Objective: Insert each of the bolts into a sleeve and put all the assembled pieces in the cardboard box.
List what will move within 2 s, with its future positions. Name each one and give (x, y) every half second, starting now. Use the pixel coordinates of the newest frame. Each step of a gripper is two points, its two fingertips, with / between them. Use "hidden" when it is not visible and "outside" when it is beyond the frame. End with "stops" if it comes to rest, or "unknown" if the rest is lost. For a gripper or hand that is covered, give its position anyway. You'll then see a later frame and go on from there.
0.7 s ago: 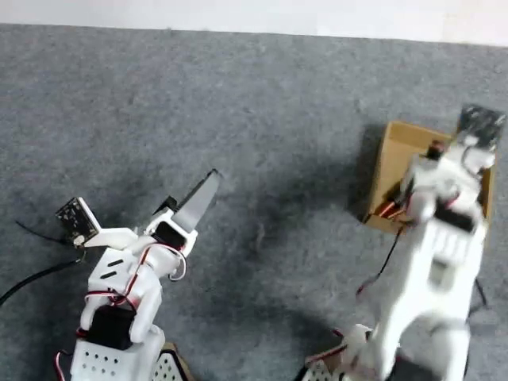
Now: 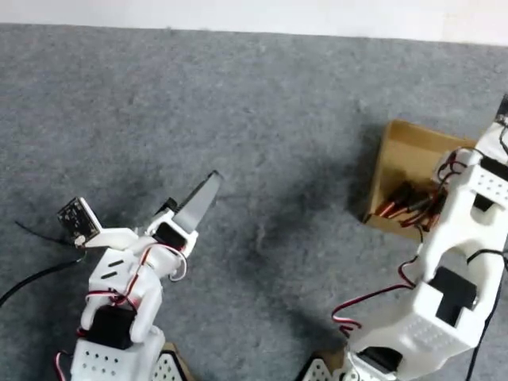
left gripper: (216, 172)/(171, 199) (220, 177)/(171, 200) (224, 182)/(171, 200) (231, 204)/(170, 210) (236, 233)/(168, 225)
right gripper: (462, 171)/(445, 165) (422, 188)/(408, 183) (382, 205)/(371, 201) (357, 215)/(349, 211) (356, 216)/(348, 212)

